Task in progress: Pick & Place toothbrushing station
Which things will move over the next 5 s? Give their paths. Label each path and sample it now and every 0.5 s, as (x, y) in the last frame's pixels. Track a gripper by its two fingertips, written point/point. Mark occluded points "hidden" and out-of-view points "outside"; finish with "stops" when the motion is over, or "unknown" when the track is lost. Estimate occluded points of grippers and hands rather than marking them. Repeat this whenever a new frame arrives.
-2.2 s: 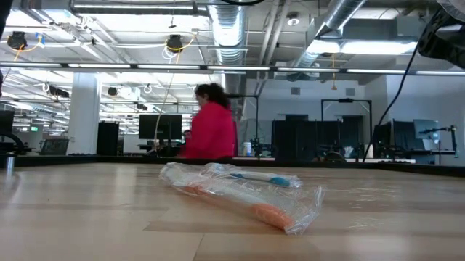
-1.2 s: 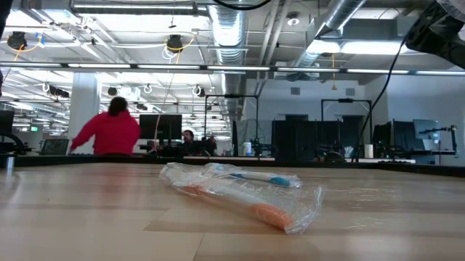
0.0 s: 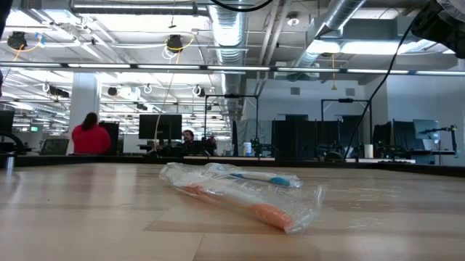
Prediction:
robot's left gripper: outside outside outside outside outside outside outside outside outside (316, 14)/(318, 12) (259, 95)/(261, 94)

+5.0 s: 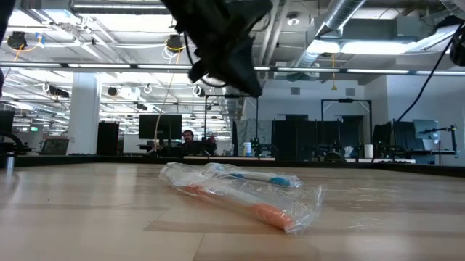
wrapped blue toothbrush: (251, 175) (251, 175) (251, 175) (251, 175) (253, 176) (255, 176) (258, 176) (263, 169) (269, 156) (274, 144) (275, 131)
robot's left gripper: (259, 95)/(261, 94) (218, 132)/(223, 132) (195, 148)/(206, 145) (198, 156)/(207, 148) (199, 166)/(209, 158) (211, 167)/(220, 159) (211, 168)/(220, 159) (209, 174)/(214, 169) (215, 170)/(215, 170) (229, 116)/(229, 116) (232, 84)/(232, 84)

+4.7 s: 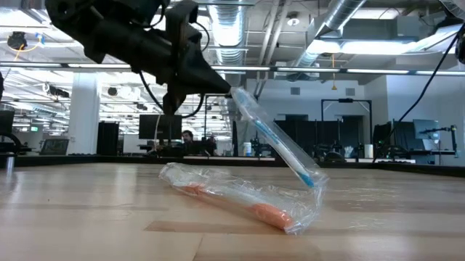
wrapped blue toothbrush: (277, 138) (274, 126) (270, 117) (267, 115) (264, 113) (255, 125) (227, 170) (222, 170) stops
robot's left gripper: (230, 92)/(230, 92) (244, 61)/(244, 61) (249, 50)/(249, 50) (250, 46)/(250, 46) (251, 41)/(251, 41) (251, 40)/(251, 40) (249, 46)/(249, 46) (244, 60)/(244, 60) (228, 94)/(228, 94) (226, 83)/(226, 83) (212, 12)/(212, 12)
robot's right gripper: outside outside outside/(365, 7) (326, 25)/(318, 39) (289, 53)/(285, 64) (267, 66)/(264, 76) (264, 72)/(262, 81) (268, 91)/(268, 101) (266, 85)/(266, 96) (242, 123)/(245, 132) (225, 151)/(230, 157)

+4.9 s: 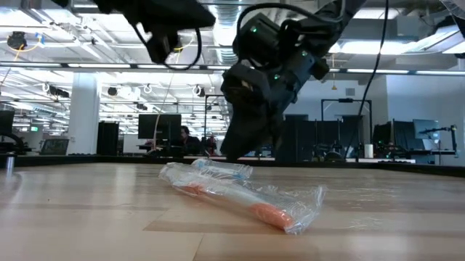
wrapped blue toothbrush: (222, 170) (222, 170) (222, 170) (222, 170) (225, 172) (225, 172) (225, 172) (225, 172) (220, 171) (202, 169) (195, 163)
robot's left gripper: (216, 26)/(216, 26) (199, 12)/(199, 12) (201, 9)/(201, 9) stops
robot's right gripper: (228, 149)/(233, 156) (221, 149)/(227, 155) (221, 156)/(228, 162) (212, 151)/(219, 157) (214, 152)/(221, 158) (221, 158)/(228, 163) (221, 159)/(228, 163) (222, 160)/(229, 164) (221, 162)/(228, 166) (210, 182)/(213, 183) (206, 174)/(206, 175)

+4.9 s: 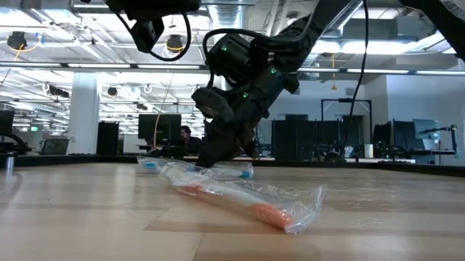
wrapped blue toothbrush: (195, 167) (196, 143) (209, 112) (231, 81) (243, 61) (256, 40) (273, 13) (286, 3) (292, 3) stops
robot's left gripper: (201, 6)/(201, 6) (198, 3)/(198, 3) (199, 4)/(199, 4) (200, 1)/(200, 1) outside outside outside outside outside outside outside
robot's right gripper: (207, 178)/(208, 179) (200, 143)/(200, 143) (212, 111)/(212, 111) (240, 72)/(240, 72) (255, 57)/(255, 57) (259, 50)/(259, 50) (266, 25)/(266, 25) outside outside stops

